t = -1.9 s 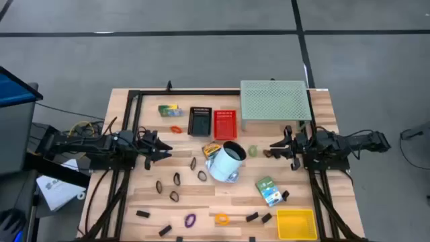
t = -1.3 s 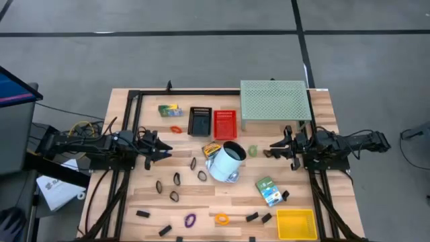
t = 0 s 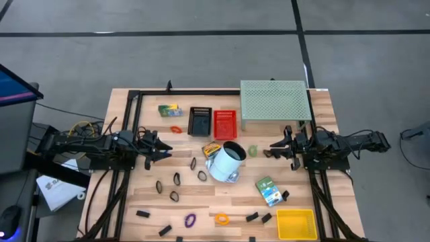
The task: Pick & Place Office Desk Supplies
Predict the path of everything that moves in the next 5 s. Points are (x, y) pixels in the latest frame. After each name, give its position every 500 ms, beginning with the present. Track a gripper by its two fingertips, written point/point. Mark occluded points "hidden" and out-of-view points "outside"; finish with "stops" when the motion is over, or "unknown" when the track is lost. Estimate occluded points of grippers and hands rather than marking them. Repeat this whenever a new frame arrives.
robot's left gripper: (173, 149)/(172, 155) (173, 149)/(172, 155) (173, 148)/(172, 154) (172, 142)/(169, 145) (172, 140)/(170, 140) (174, 130)/(173, 130) (185, 101)/(186, 108) (170, 124)/(172, 135) (177, 132)/(178, 143) (175, 127)/(176, 138) (178, 127)/(175, 138)
robot's right gripper: (270, 149)/(270, 146) (270, 149)/(270, 146) (270, 149)/(270, 146) (270, 149)/(270, 146) (271, 147)/(270, 144) (291, 121)/(289, 120) (298, 108)/(296, 107) (281, 107)/(280, 101) (284, 100)/(282, 93) (290, 99)/(286, 92) (292, 98)/(288, 90)

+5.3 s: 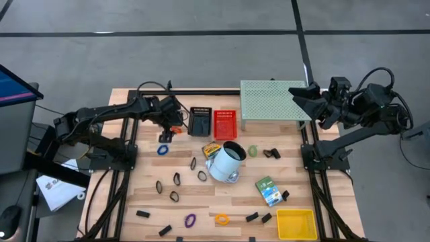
green and yellow stationery pack: hidden (170, 110) (170, 110) (170, 110) (170, 110) (171, 110) (181, 107) (200, 107) (210, 107) (206, 108) (202, 110)
robot's left gripper: (177, 121)/(176, 132) (167, 103)/(168, 113) (173, 102)/(174, 112) (172, 103)/(172, 112) (172, 105)/(172, 112) (172, 106)/(173, 108) (182, 105)/(182, 108) (200, 103)/(200, 106) (210, 102)/(210, 105) (200, 102)/(201, 104) (197, 103)/(199, 104)
robot's right gripper: (292, 98)/(288, 90) (295, 96)/(290, 87) (294, 94)/(290, 85) (293, 95)/(289, 87) (295, 95)/(292, 87) (295, 95)/(292, 87) (295, 95)/(292, 86) (295, 95)/(292, 86) (295, 95)/(291, 87) (290, 96)/(287, 88) (289, 88)/(288, 81)

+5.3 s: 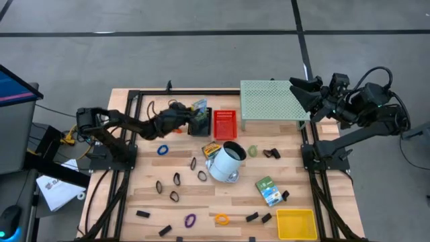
robot's left gripper: (196, 107)/(198, 108) (190, 108)/(193, 108) (194, 110)/(197, 111) (192, 110)/(199, 111) (188, 99)/(195, 101) (199, 108)/(203, 111) (187, 98)/(192, 103) (193, 111)/(200, 118) stops
robot's right gripper: (289, 88)/(288, 80) (286, 89)/(286, 81) (286, 91)/(286, 83) (287, 92)/(286, 84) (286, 92)/(286, 84) (287, 92)/(286, 84) (289, 92)/(288, 84) (292, 92)/(290, 84) (297, 90)/(295, 81) stops

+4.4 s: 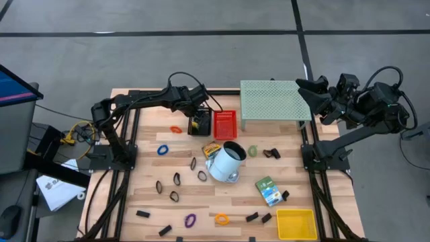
green and yellow stationery pack: (197, 119) (197, 119) (198, 119) hidden (201, 113) stops
robot's left gripper: (194, 111)/(201, 117) (196, 113)/(201, 118) (200, 114)/(202, 117) (201, 111)/(201, 115) (202, 104)/(201, 109) (201, 103)/(199, 109) (200, 97)/(199, 103) (196, 88)/(196, 89) (196, 89)/(196, 89) (198, 101)/(198, 101) (198, 107)/(198, 107)

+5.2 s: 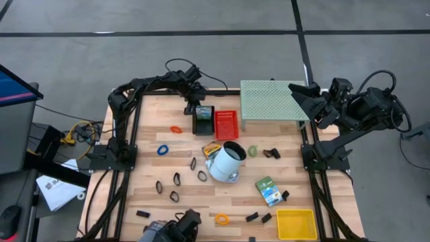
robot's left gripper: (201, 107)/(201, 107) (200, 107)/(200, 107) (201, 106)/(201, 106) (201, 104)/(201, 104) (199, 109)/(199, 109) (201, 110)/(201, 110) (201, 111)/(201, 111) (199, 94)/(199, 94) (204, 99)/(204, 99) (209, 101)/(209, 101) (205, 99)/(205, 99)
robot's right gripper: (292, 94)/(289, 86) (292, 96)/(289, 88) (292, 95)/(289, 87) (291, 95)/(288, 88) (287, 98)/(284, 90) (288, 100)/(284, 93) (287, 100)/(284, 93) (277, 107)/(277, 101) (261, 142)/(269, 142) (253, 145)/(253, 145) (249, 139)/(249, 139)

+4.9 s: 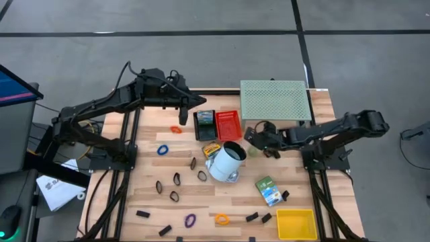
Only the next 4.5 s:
robot's left gripper: (206, 99)/(206, 99) (204, 98)/(204, 98) (204, 99)/(204, 99) (204, 99)/(204, 99) (202, 97)/(202, 97) (191, 95)/(191, 95) (179, 115)/(179, 115) (176, 132)/(177, 134) (186, 153)/(187, 162) (197, 149)/(199, 157)
robot's right gripper: (248, 140)/(248, 140) (243, 138)/(243, 138) (239, 136)/(239, 136) (239, 139)/(239, 139) (244, 137)/(244, 137) (247, 142)/(247, 142) (253, 155)/(253, 155) (258, 157)/(259, 158) (258, 154)/(260, 157) (259, 154)/(260, 157)

